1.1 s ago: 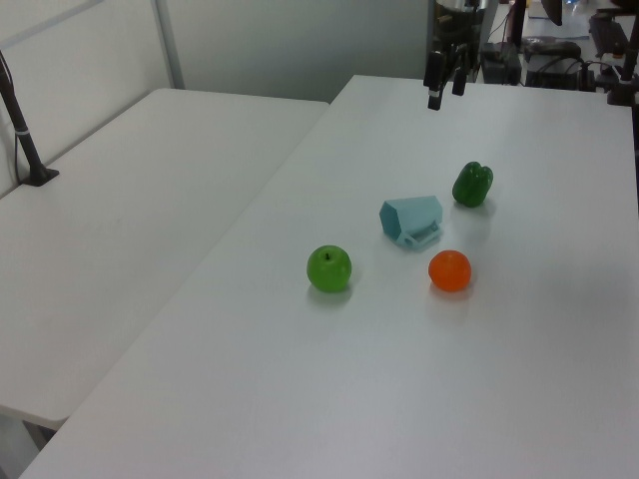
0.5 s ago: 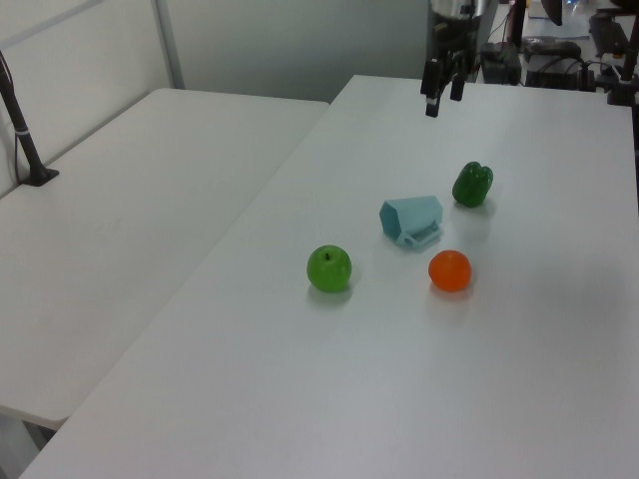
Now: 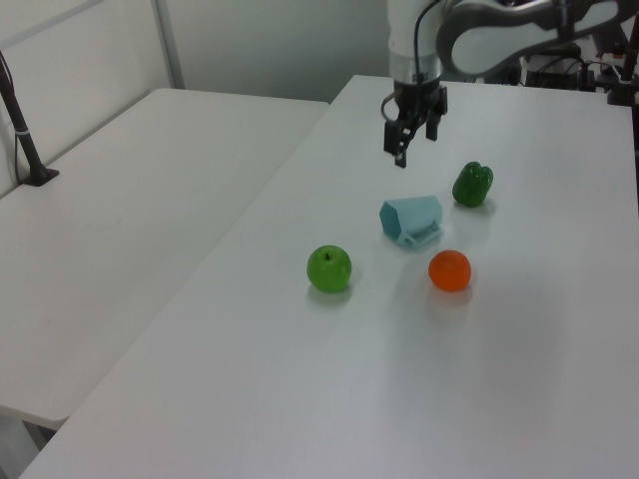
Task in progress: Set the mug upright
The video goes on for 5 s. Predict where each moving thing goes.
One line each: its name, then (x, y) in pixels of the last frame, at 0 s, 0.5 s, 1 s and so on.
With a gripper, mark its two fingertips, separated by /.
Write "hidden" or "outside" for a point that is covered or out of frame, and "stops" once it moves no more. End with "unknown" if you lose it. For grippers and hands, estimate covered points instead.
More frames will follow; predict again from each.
light blue mug: (411, 221) (411, 221) (411, 221) (413, 219) (415, 216) (404, 204) (385, 194) (373, 201) (372, 208) stops
gripper: (430, 141)/(401, 165) (420, 167)/(387, 192) (424, 179)/(388, 202) (423, 190)/(389, 212) (412, 190)/(403, 199) (408, 190)/(405, 192) (381, 156)/(378, 157) (373, 174)/(370, 176) (387, 176)/(371, 185) (400, 152)/(366, 166) (440, 125)/(408, 140)

